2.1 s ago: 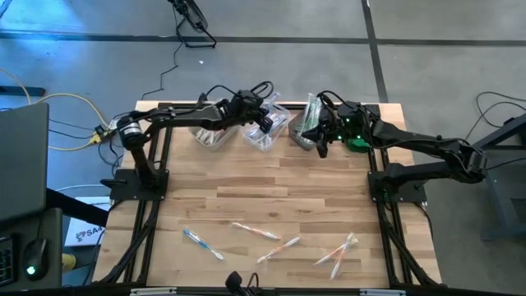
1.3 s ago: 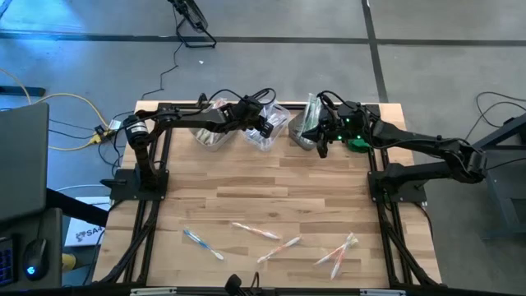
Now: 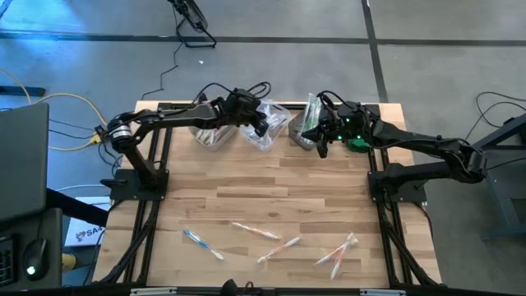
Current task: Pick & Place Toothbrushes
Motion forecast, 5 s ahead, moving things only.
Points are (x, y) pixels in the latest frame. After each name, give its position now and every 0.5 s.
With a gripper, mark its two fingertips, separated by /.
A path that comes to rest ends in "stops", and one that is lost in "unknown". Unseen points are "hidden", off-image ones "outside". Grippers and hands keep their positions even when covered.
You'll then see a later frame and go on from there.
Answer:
robot's left gripper: (265, 115)/(266, 116) (254, 121)/(254, 121) (254, 151)/(254, 151) (255, 171)/(255, 171) (249, 192)/(247, 197) (245, 209)/(243, 217) (246, 213)/(244, 222) (246, 225)/(244, 233) (247, 224)/(246, 233) (247, 226)/(247, 229) (245, 230)/(245, 230)

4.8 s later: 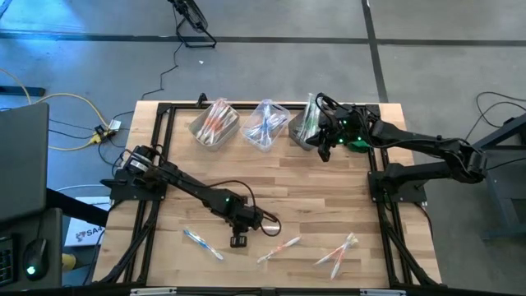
orange wrapped toothbrush: (255, 227) (256, 225) (264, 216) (258, 178) (240, 149) (219, 123) (216, 118) (216, 119) stops
robot's left gripper: (246, 229)/(246, 230) (245, 231)/(245, 231) (255, 220)/(255, 220) (247, 181)/(247, 181) (227, 143)/(227, 143) (209, 130)/(209, 130) (207, 123)/(207, 123) (207, 125)/(207, 125) (205, 123)/(209, 127) (211, 111)/(216, 115) (225, 114)/(225, 115)
robot's right gripper: (305, 141)/(306, 141) (306, 143)/(306, 142) (308, 145)/(308, 144) (311, 148)/(311, 148) (310, 148)/(311, 148) (308, 145)/(308, 145) (305, 138)/(305, 138) (305, 136)/(305, 136) (305, 136)/(305, 136) (306, 129)/(306, 129) (317, 137)/(317, 136)

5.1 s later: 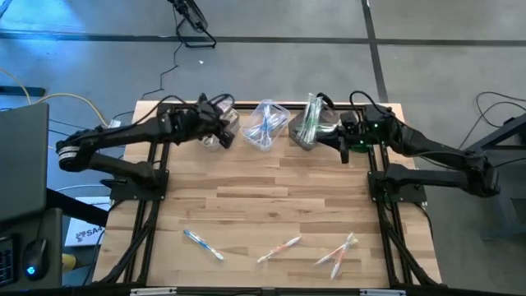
blue wrapped toothbrush: (203, 244) (203, 244) (203, 244) (203, 244) (203, 244) (203, 244) (203, 244) (204, 240) (205, 233) (206, 227) (215, 200)
robot's left gripper: (229, 120)/(229, 120) (226, 168)/(226, 168) (222, 197)/(222, 197) (222, 212)/(222, 212) (215, 228)/(215, 228) (211, 236)/(208, 243) (214, 244)/(209, 253) (213, 246)/(209, 253) (211, 247)/(210, 248) (215, 234)/(215, 234) (222, 203)/(222, 203)
robot's right gripper: (317, 140)/(317, 139) (316, 143)/(316, 143) (313, 141)/(313, 140) (309, 143)/(309, 143) (309, 143)/(309, 143) (309, 142)/(309, 142) (309, 142)/(309, 142) (309, 142)/(309, 142) (309, 142)/(309, 142) (308, 145)/(308, 145) (309, 147)/(309, 147)

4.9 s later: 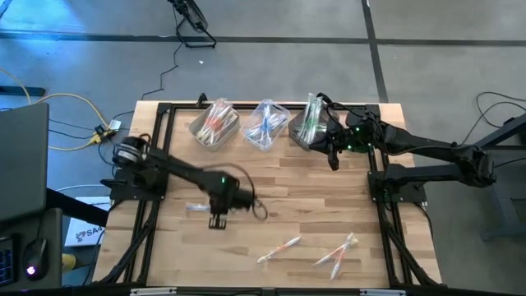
blue wrapped toothbrush: (210, 208) (233, 167) (262, 108) (264, 114) (265, 119) (265, 122) stops
robot's left gripper: (219, 210)/(219, 211) (240, 167)/(240, 167) (265, 105)/(265, 106) (269, 106)/(269, 107) (269, 114)/(269, 114) (265, 111)/(272, 115) (270, 110)/(273, 112) (262, 121)/(262, 121) (256, 129)/(256, 129) (255, 151)/(255, 151) (255, 156)/(255, 156)
robot's right gripper: (308, 147)/(308, 147) (309, 146)/(309, 146) (310, 138)/(310, 137) (312, 132)/(312, 132) (312, 132)/(312, 132) (312, 134)/(312, 133) (319, 141)/(319, 141) (321, 156)/(321, 156) (310, 174)/(310, 174) (303, 196)/(303, 196) (299, 222)/(299, 222)

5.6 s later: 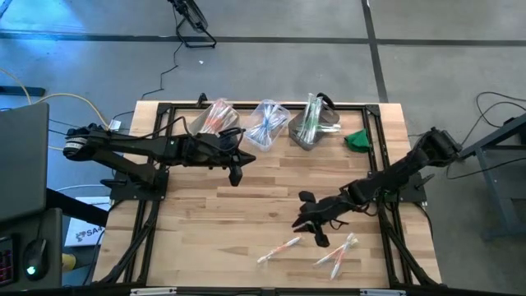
orange wrapped toothbrush: (279, 249) (279, 249) (279, 249) (277, 246) (275, 237) (275, 198) (275, 155) (275, 121) (273, 106) stops
robot's left gripper: (255, 157)/(255, 157) (255, 157)/(255, 157) (255, 157)/(255, 157) (255, 157)/(255, 157) (249, 150)/(249, 150) (238, 139)/(238, 139) (238, 124)/(238, 124) (252, 108)/(252, 108) (258, 101)/(258, 102) (262, 100)/(264, 109) (266, 98)/(268, 109)
robot's right gripper: (294, 231)/(293, 228) (292, 242)/(288, 232) (294, 248)/(291, 239) (292, 241)/(291, 238) (291, 239)/(291, 238) (289, 208)/(289, 207) (290, 160)/(290, 159) (290, 130)/(290, 130) (284, 122)/(284, 121) stops

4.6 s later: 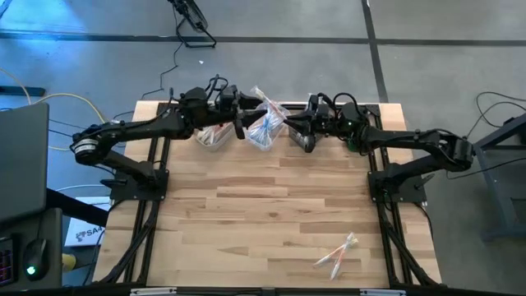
orange wrapped toothbrush: (270, 105) (269, 106) (269, 107) (269, 108) (267, 107) (234, 105) (224, 109) (221, 115) (218, 120) stops
robot's left gripper: (264, 99)/(267, 110) (267, 98)/(269, 109) (273, 99)/(275, 106) (274, 101)/(274, 102) (273, 99)/(273, 99) (244, 91)/(244, 91) (218, 107)/(218, 107) (218, 114)/(218, 114) (217, 115)/(222, 118) (224, 101)/(233, 105) (233, 103)/(238, 105)
robot's right gripper: (284, 120)/(284, 119) (284, 121)/(284, 120) (284, 121)/(284, 120) (284, 121)/(284, 120) (285, 124)/(286, 114) (299, 116)/(304, 106) (301, 112)/(306, 103) (301, 112)/(306, 103) (301, 112)/(306, 103) (308, 118)/(313, 108) (313, 149)/(314, 142)

